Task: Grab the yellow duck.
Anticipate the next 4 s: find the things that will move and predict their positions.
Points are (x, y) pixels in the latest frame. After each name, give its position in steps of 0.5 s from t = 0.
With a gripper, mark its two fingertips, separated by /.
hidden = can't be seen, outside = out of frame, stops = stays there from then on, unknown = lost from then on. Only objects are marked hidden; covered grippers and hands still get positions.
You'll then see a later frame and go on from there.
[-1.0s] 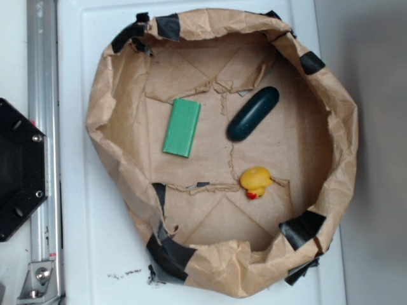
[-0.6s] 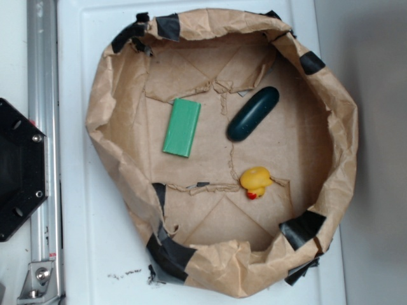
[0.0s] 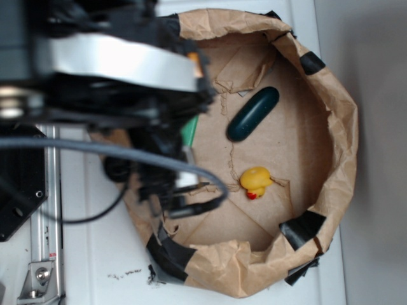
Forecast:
black robot gripper: (188, 54)/(188, 166) (249, 73)/(248, 171) (254, 97)/(251, 183) (259, 116)/(252, 197) (254, 142)/(245, 217) (257, 159)/(249, 221) (261, 173)/(257, 200) (251, 144)/(246, 172) (240, 114)/(235, 145)

